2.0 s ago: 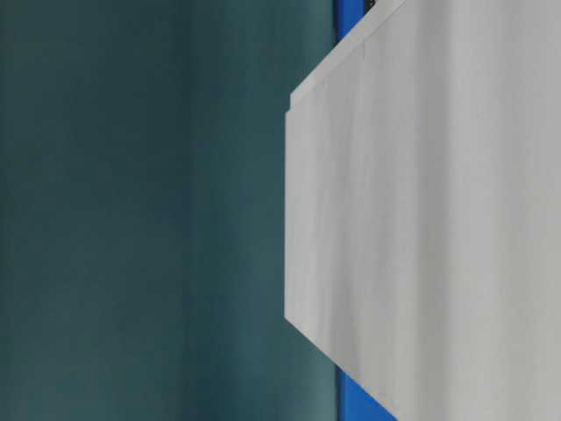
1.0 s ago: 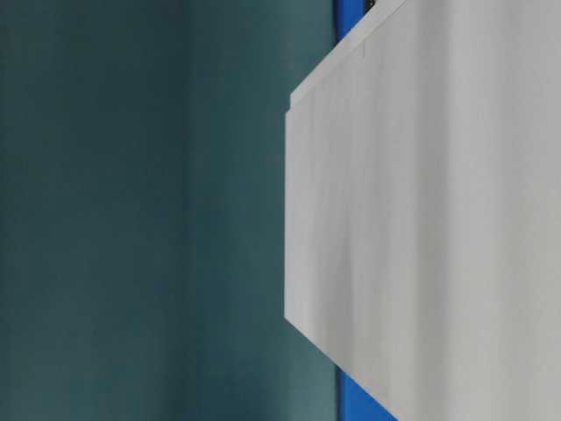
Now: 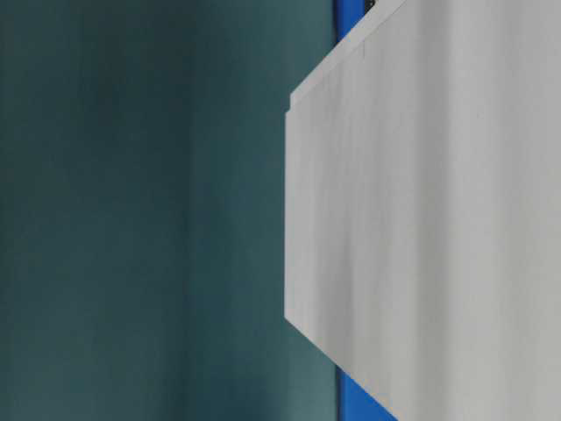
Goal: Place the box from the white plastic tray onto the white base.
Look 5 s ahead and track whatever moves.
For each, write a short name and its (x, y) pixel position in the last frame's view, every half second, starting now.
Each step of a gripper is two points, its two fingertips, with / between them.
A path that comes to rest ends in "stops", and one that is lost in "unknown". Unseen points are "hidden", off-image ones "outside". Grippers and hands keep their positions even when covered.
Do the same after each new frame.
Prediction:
small black Dynamixel box: (400, 7) (400, 7) (400, 7) (400, 7) (400, 7) (400, 7) hidden hidden hidden (368, 3) (306, 5)
black robot gripper: outside outside outside outside (320, 0)/(304, 11) (375, 0)/(350, 22) (406, 2)/(376, 21) (411, 7)/(386, 23) (396, 7)/(381, 22) (377, 2)/(363, 14) (306, 0)/(293, 12)

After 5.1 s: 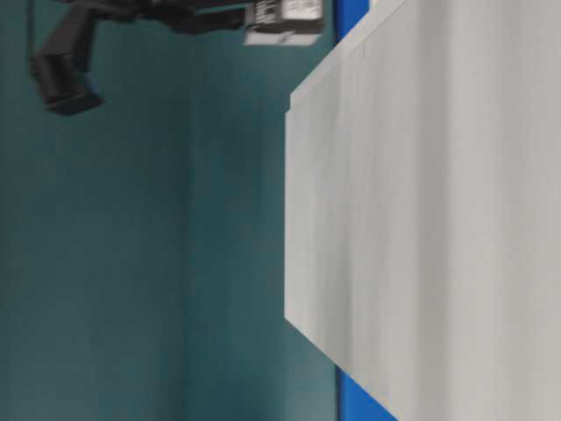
small black Dynamixel box: (284, 5) (210, 46) (196, 85) (228, 102) (262, 111) (280, 114) (287, 115) stops
black robot gripper: (284, 0)/(272, 13) (217, 37)/(208, 50) (203, 81)/(195, 91) (235, 101)/(226, 109) (270, 108)/(259, 115) (289, 112)/(277, 119) (296, 112)/(284, 119) (297, 113)/(284, 120) (299, 113)/(281, 119) (298, 118)/(270, 120) (230, 115)/(208, 117)

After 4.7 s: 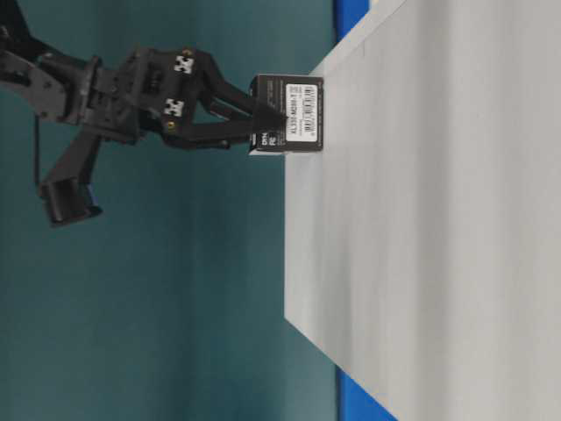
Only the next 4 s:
black robot gripper: (287, 121)/(259, 123) (175, 109)/(159, 112) (80, 27)/(74, 33) outside outside outside outside outside outside

